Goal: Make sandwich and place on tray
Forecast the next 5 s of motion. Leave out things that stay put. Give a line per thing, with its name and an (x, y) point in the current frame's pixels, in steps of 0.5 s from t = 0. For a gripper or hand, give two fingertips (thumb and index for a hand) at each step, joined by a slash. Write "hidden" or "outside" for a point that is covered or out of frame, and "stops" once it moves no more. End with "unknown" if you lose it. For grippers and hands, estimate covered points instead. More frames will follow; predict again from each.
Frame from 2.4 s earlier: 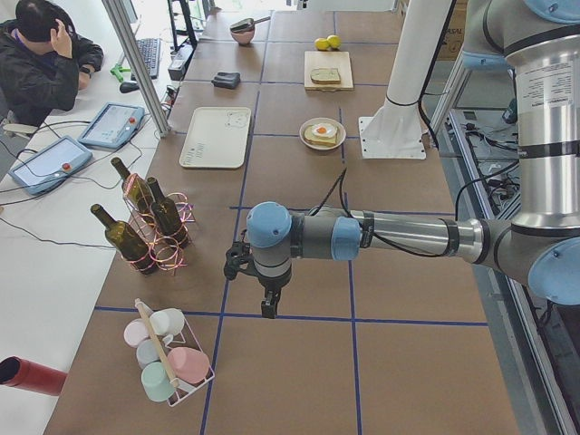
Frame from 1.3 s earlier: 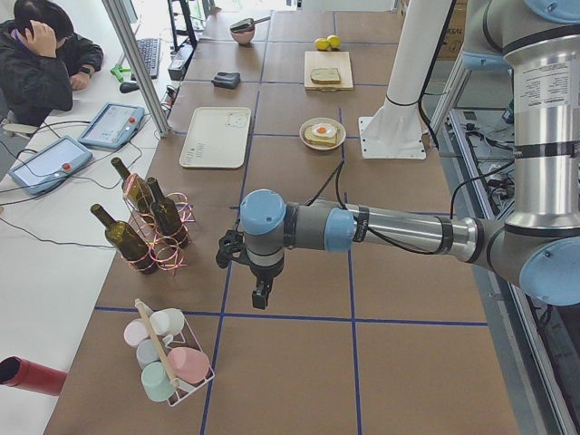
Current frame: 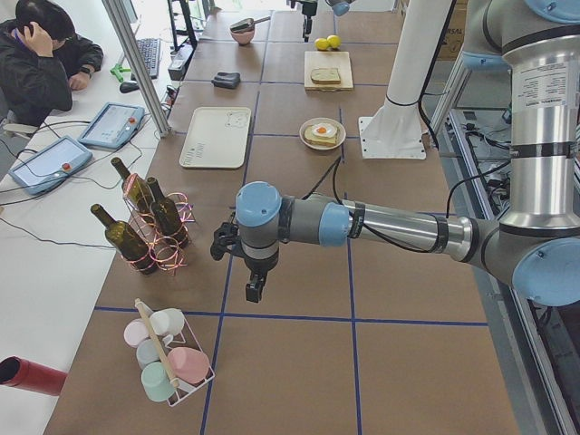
bread slice: (325, 75) (325, 75) (325, 75) (325, 75) (325, 75) (325, 75) (325, 75) (323, 75) (319, 74) (311, 85) (308, 99)
hand on the left: (24, 30)/(31, 23) (19, 36)/(24, 28) (14, 42)/(17, 33) (12, 43)/(16, 34) (13, 43)/(17, 33) (15, 40)/(20, 31) (17, 38)/(23, 31) (23, 34)/(35, 29) (29, 31)/(51, 25) (26, 33)/(37, 28) (26, 36)/(28, 30)
robot's right gripper: (307, 43)/(306, 39) (317, 55)/(315, 52) (320, 64)/(319, 61) (323, 70)/(322, 67) (325, 72)/(323, 69) (326, 72)/(325, 71) (325, 71)/(325, 71) (322, 67)/(322, 67) (319, 68)/(319, 68) (311, 78)/(311, 78) (306, 92)/(306, 92)

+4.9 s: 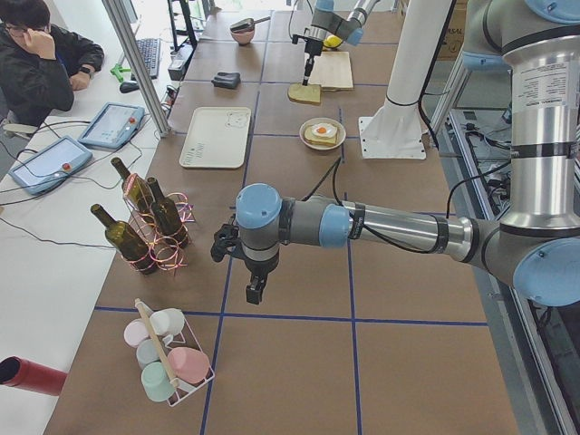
bread slice: (304, 93) (315, 112) (322, 124) (321, 126) stops
hand on the left: (24, 35)/(27, 30) (30, 38)/(28, 30) (32, 39)/(30, 30) (33, 37)/(32, 28) (34, 36)/(35, 27) (33, 36)/(36, 27) (31, 36)/(34, 29) (29, 37)/(32, 31) (31, 36)/(36, 30) (37, 33)/(44, 27) (50, 35)/(58, 29)
robot's left gripper: (258, 299)/(269, 268) (258, 299)/(269, 269) (258, 300)/(269, 269) (258, 301)/(269, 270) (259, 301)/(269, 270) (259, 301)/(269, 270) (259, 301)/(269, 270) (258, 297)/(269, 267) (250, 290)/(263, 261) (244, 284)/(258, 255) (218, 267)/(238, 241)
robot's right gripper: (306, 87)/(306, 87) (314, 106)/(314, 106) (325, 118)/(325, 117) (324, 120)/(324, 119) (320, 120)/(320, 120) (320, 121)/(320, 117) (314, 114)/(315, 107) (300, 92)/(299, 82) (285, 53)/(281, 45) (293, 20)/(286, 13) (302, 7)/(298, 0)

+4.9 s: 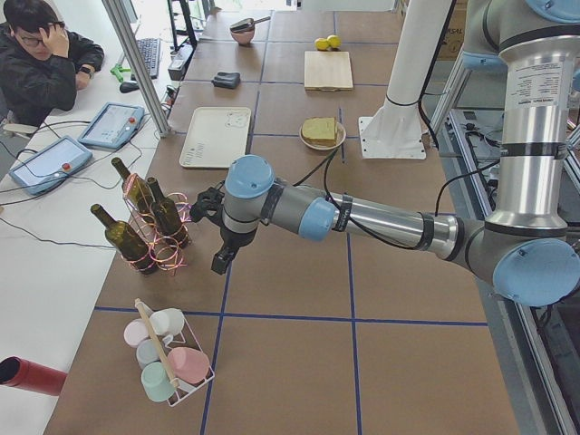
white plate with egg toast: (323, 134) (323, 134) (323, 134) (323, 134) (323, 134) (323, 134) (323, 134) (323, 134) (323, 134) (315, 128) (304, 122)
hand on the left: (42, 31)/(50, 24) (69, 47)/(77, 40) (96, 63)/(104, 56) (120, 77)/(128, 70) stops
robot's left gripper: (224, 271)/(243, 244) (224, 239)/(243, 215) (252, 194)/(264, 172) (276, 170)/(283, 149) (298, 156)/(300, 139) (315, 154)/(316, 140) (317, 155)/(318, 143) (319, 151)/(320, 147) (321, 149)/(321, 148) (319, 143)/(319, 142) (304, 136)/(304, 135)

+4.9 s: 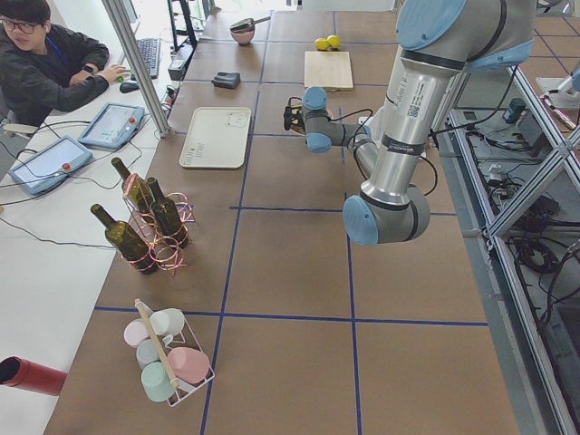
white plate with egg toast: (310, 124) (288, 118) (264, 112) (234, 111) (219, 121) (216, 126) (217, 129) stops
hand on the right: (73, 78)/(71, 85) (73, 78)/(71, 85) (73, 77)/(70, 85) (73, 76)/(70, 84) (73, 76)/(70, 84) (73, 76)/(70, 84) (73, 76)/(70, 84) (73, 76)/(70, 84) (68, 64)/(64, 67) (62, 49)/(56, 47) (56, 34)/(49, 26)
robot's left gripper: (309, 138)/(309, 137) (291, 133)/(291, 132) (268, 129)/(268, 128) (237, 126)/(237, 125) (218, 134)/(218, 134) (217, 145)/(217, 144) (219, 149)/(220, 144) (212, 147)/(216, 129) (205, 143)/(211, 126) (212, 149)/(221, 130) (215, 156)/(228, 138)

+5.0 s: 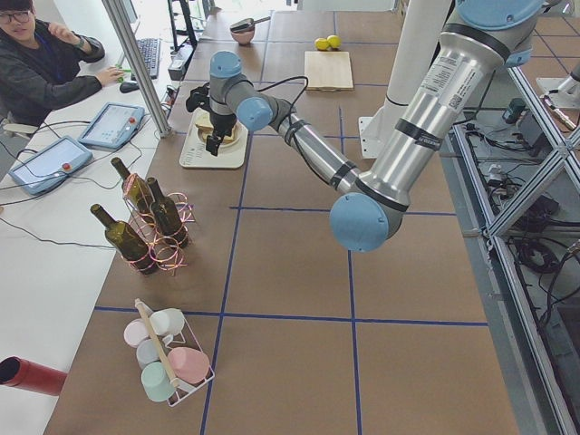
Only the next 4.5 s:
hand on the right: (56, 34)/(49, 26) (52, 35)/(47, 25) (50, 36)/(48, 26) (53, 40)/(52, 30) (53, 43)/(52, 36) (52, 47)/(50, 39) (49, 50)/(47, 40) (50, 56)/(47, 43) (52, 62)/(48, 47) (53, 65)/(48, 49)
robot's left gripper: (215, 156)/(228, 138) (209, 203)/(226, 183) (233, 261)/(244, 234) (260, 296)/(270, 266) (269, 308)/(278, 277) (270, 309)/(279, 278) (279, 316)/(287, 284) (287, 321)/(297, 289) stops

